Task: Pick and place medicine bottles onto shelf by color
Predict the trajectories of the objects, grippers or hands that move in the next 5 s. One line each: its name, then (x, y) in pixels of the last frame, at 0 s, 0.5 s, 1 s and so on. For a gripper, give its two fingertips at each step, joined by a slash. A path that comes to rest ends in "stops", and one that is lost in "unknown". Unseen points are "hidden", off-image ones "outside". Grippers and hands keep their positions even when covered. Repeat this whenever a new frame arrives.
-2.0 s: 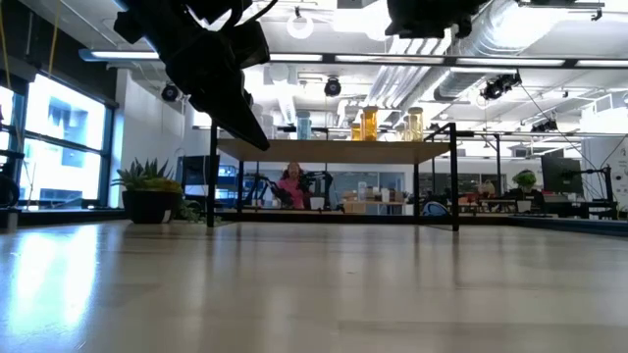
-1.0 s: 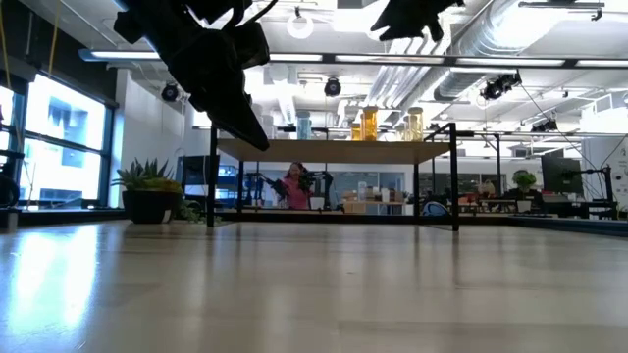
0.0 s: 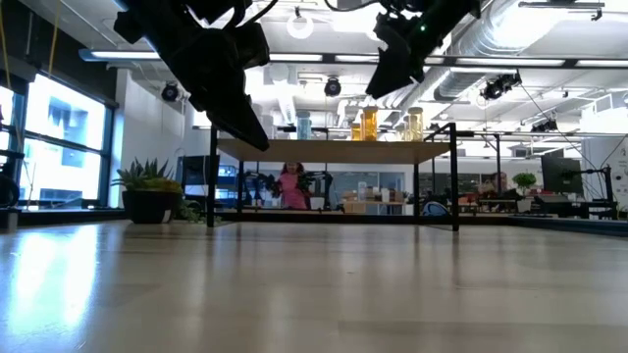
robot's left gripper: (266, 148)/(265, 142) (266, 148)/(265, 143) (266, 148)/(265, 143) (265, 149)/(264, 143) (265, 149)/(264, 144) (265, 149)/(264, 144) (265, 149)/(264, 144) (257, 155)/(255, 150) stops
robot's right gripper: (367, 92)/(373, 96) (367, 99)/(372, 104) (369, 109)/(374, 113) (367, 117)/(373, 120) (368, 119)/(374, 121) (367, 112)/(373, 115) (372, 85)/(377, 91) (415, 102)/(418, 111) (471, 97)/(484, 110) (554, 53)/(587, 73) outside

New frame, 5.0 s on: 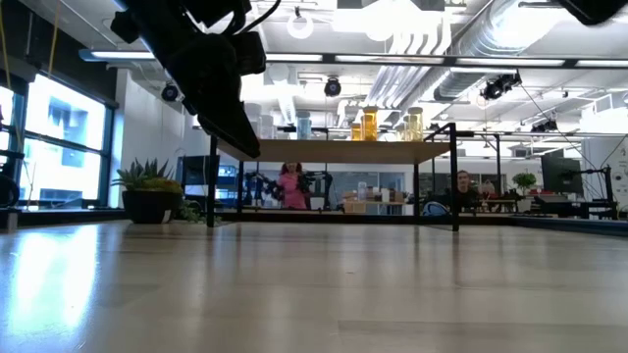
blue medicine bottle: hidden hidden hidden hidden (585, 175) (415, 103) (352, 28) (325, 13) (319, 17) (315, 17) (312, 18)
robot's left gripper: (257, 155)/(257, 149) (257, 156)/(258, 149) (257, 156)/(258, 149) (257, 156)/(258, 149) (255, 152)/(248, 141) (293, 104)/(283, 86) (309, 49)/(295, 24) (317, 45)/(310, 25) (318, 22)/outside (318, 15)/outside (317, 16)/(314, 5)
robot's right gripper: outside outside outside outside (617, 201)/outside (394, 118)/(407, 131) (345, 38)/(354, 48) (322, 13)/(329, 20) (313, 17)/(319, 23) (305, 11)/(311, 18) (305, 17)/(312, 24)

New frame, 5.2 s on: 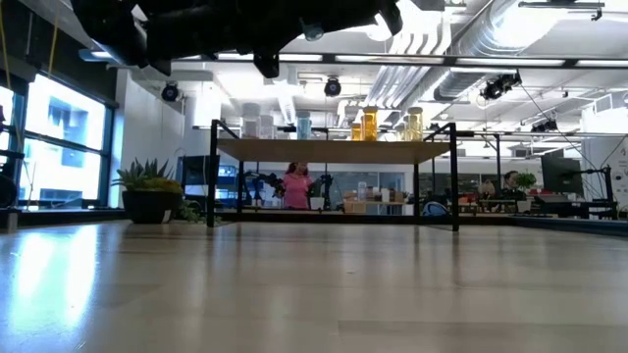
blue medicine bottle: (311, 18) (309, 49) (306, 79) (305, 86) stops
robot's left gripper: (317, 17)/(315, 8) (317, 39)/(315, 30) (312, 85)/(313, 80) (310, 91)/(311, 86) (309, 96)/(310, 92) (309, 98)/(309, 94) (309, 98)/(309, 94) (309, 98)/(309, 94) (309, 95)/(310, 91) (308, 101)/(309, 94) (299, 93)/(300, 83)
robot's right gripper: (304, 22)/(311, 30) (317, 28)/(329, 40) outside/(345, 9) outside (310, 5)/(317, 21) (296, 56)/(301, 67) (298, 72)/(305, 81) (296, 68)/(301, 79) (296, 75)/(299, 82) stops

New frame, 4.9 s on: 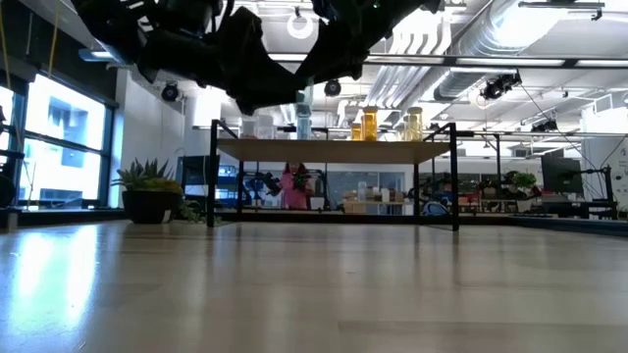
blue medicine bottle: (304, 94) (304, 82) (301, 95) (305, 114) (304, 123) stops
robot's left gripper: (304, 98)/(306, 87) (273, 83)/(273, 72) (262, 85)/(265, 75) (261, 88)/(263, 79) (261, 88)/(263, 78) (261, 88)/(263, 79) (261, 88)/(263, 79) (260, 89)/(263, 80) (260, 87)/(260, 77) (250, 76)/(244, 60) (230, 80)/(220, 62)
robot's right gripper: (297, 79)/(301, 84) (297, 61)/(301, 65) (295, 71)/(301, 76) (298, 99)/(304, 103) (297, 111)/(303, 114) (298, 112)/(305, 115) (295, 109)/(305, 114) (300, 81)/(309, 89) (345, 46)/(348, 55) (404, 60)/(401, 73) (456, 47)/(448, 65)

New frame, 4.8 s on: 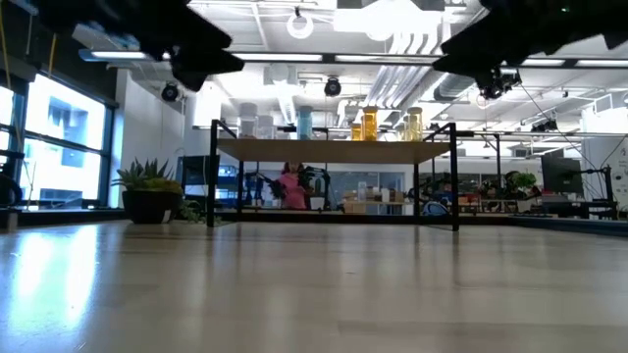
robot's left gripper: (246, 65)/(236, 45) (225, 90)/(229, 85) (218, 107)/(230, 107) (225, 115)/(238, 116) (231, 120)/(244, 122) (229, 81)/(236, 75) (206, 94)/(207, 82) (184, 106)/(181, 92) (172, 109)/(168, 96) (170, 106)/(162, 94) (171, 106)/(162, 93)
robot's right gripper: (438, 51)/(431, 67) (463, 47)/(454, 66) (463, 47)/(454, 66) (463, 47)/(454, 66) (463, 50)/(454, 69) (465, 67)/(456, 83) (474, 95)/(466, 110) (485, 86)/(476, 101) (495, 81)/(488, 96) (492, 103)/(489, 115) (493, 126)/(495, 137)

